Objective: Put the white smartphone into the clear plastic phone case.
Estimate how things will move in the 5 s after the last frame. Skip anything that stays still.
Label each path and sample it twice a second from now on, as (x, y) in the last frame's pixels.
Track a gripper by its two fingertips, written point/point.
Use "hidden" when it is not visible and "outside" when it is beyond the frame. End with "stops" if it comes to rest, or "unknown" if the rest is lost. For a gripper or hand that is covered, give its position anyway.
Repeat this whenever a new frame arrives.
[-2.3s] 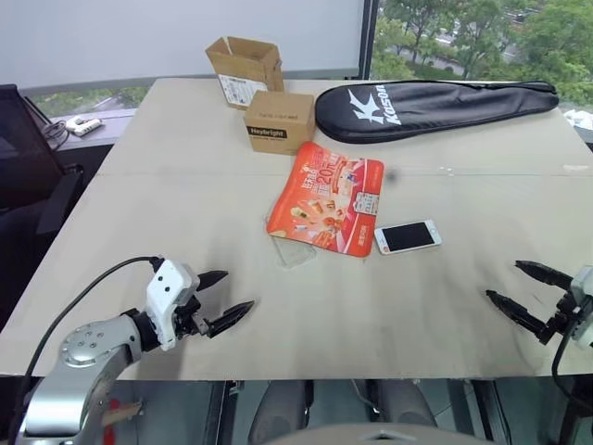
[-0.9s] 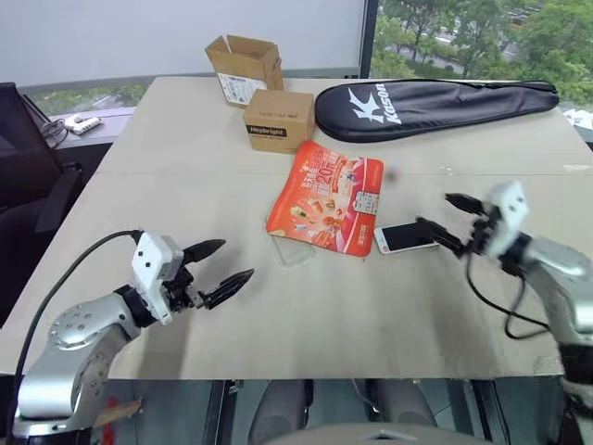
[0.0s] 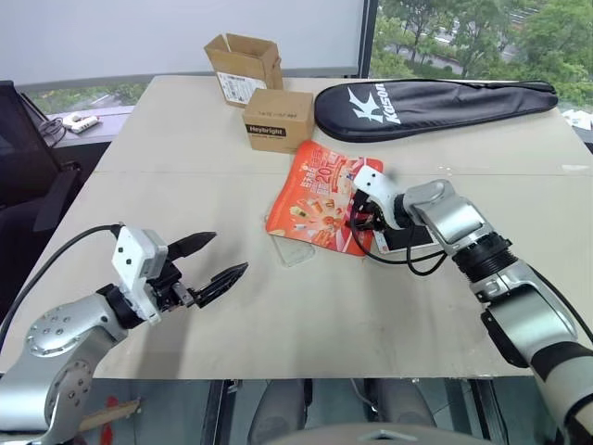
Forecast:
orange printed mouse pad: (326, 198) (322, 194) (317, 182) (394, 135) (468, 123) (498, 144) (508, 147) stops
left gripper: (217, 234)/(248, 263) (216, 234)/(247, 263) (215, 235)/(246, 263) (216, 218)/(249, 247) (225, 210)/(257, 240) (238, 215)/(266, 248) (246, 224)/(267, 260) (273, 223)/(276, 261) (282, 235)/(280, 252) (287, 245)/(286, 248) (300, 251)/(298, 254)
right gripper: (353, 197)/(346, 223) (351, 201)/(347, 214) (347, 183)/(346, 188) (423, 126)/(422, 131) (478, 105)/(473, 112) (477, 120)/(459, 128) (442, 168)/(417, 191) (420, 217)/(404, 256) (415, 234)/(400, 280) (414, 234)/(398, 281) (409, 230)/(393, 276)

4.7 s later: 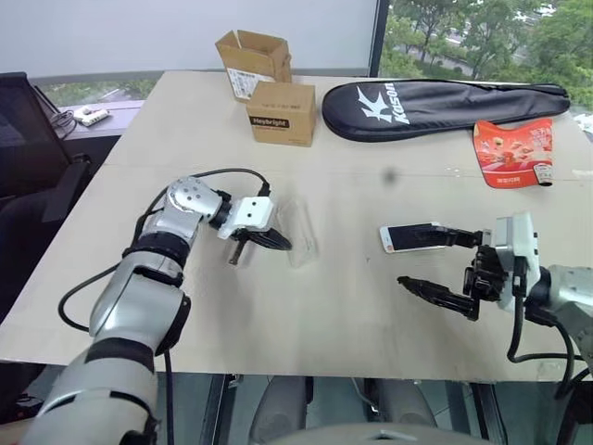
clear plastic phone case: (296, 233) (301, 238) (302, 238) (300, 238) (303, 237) (323, 247) (342, 270) stops
left gripper: (292, 246)/(290, 248) (306, 255)/(304, 258) (305, 246)/(295, 270) (306, 244)/(296, 270) (315, 254)/(314, 260) (344, 261)/(343, 270) (369, 284)/(368, 297) (367, 236)/(370, 278) (284, 210)/(296, 251) (284, 217)/(295, 262) (280, 222)/(292, 267)
right gripper: (413, 233)/(397, 279) (407, 228)/(390, 274) (400, 228)/(383, 274) (400, 232)/(381, 278) (406, 234)/(390, 282) (423, 239)/(406, 285) (442, 253)/(429, 299) (449, 225)/(430, 265) (417, 213)/(410, 248) (419, 216)/(417, 248) (425, 221)/(424, 252)

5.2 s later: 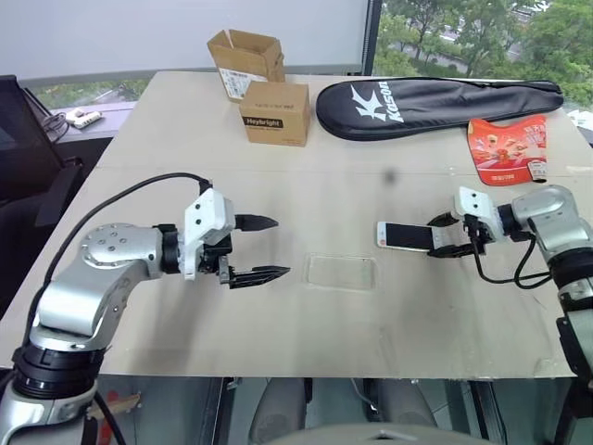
clear plastic phone case: (341, 272) (338, 272) (338, 272) (338, 272) (338, 272) (336, 272) (335, 271) (333, 271) (336, 271) (349, 271) (368, 271)
white smartphone: (410, 236) (402, 235) (386, 243) (372, 258) (365, 267) (361, 272) (359, 271) (358, 271) (360, 272) (370, 272) (376, 271)
left gripper: (279, 223)/(291, 269) (278, 220)/(290, 264) (287, 215)/(299, 256) (307, 226)/(315, 252) (327, 250)/(327, 253) (340, 266)/(338, 270) (339, 267)/(337, 271) (336, 261)/(334, 264) (317, 255)/(316, 259) (308, 266)/(307, 269) (334, 266)/(333, 269)
right gripper: (427, 223)/(427, 253) (419, 223)/(419, 253) (404, 226)/(406, 260) (392, 239)/(394, 275) (387, 249)/(387, 284) (385, 255)/(383, 290) (381, 253)/(378, 291) (391, 250)/(387, 281) (418, 256)/(416, 268) (423, 268)/(422, 272) (413, 266)/(413, 270)

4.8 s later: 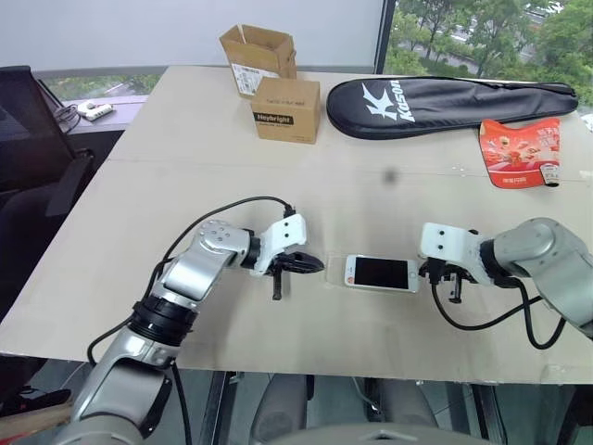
orange printed mouse pad: (521, 153) (517, 151) (514, 151) (507, 150) (506, 151) (501, 155) (498, 158) (495, 161) (496, 160) (502, 154) (504, 150)
clear plastic phone case: (359, 272) (374, 270) (376, 267) (374, 266) (374, 266) (372, 268) stops
white smartphone: (381, 273) (377, 269) (379, 266) (376, 265) (374, 266) (372, 268) stops
left gripper: (325, 265)/(324, 269) (338, 259)/(337, 262) (343, 247)/(342, 250) (357, 252)/(356, 255) (366, 273)/(365, 276) (366, 274)/(364, 277) (363, 276)/(362, 278) (361, 277)/(360, 280) (360, 272)/(359, 275) (339, 246)/(342, 257) (271, 231)/(290, 270)
right gripper: (419, 269)/(419, 273) (420, 260)/(420, 264) (426, 250)/(426, 253) (410, 244)/(410, 247) (403, 250)/(403, 253) (400, 257)/(400, 260) (398, 270)/(398, 273) (396, 283)/(396, 286) (396, 282)/(396, 286) (411, 273)/(408, 283) (461, 247)/(448, 278)

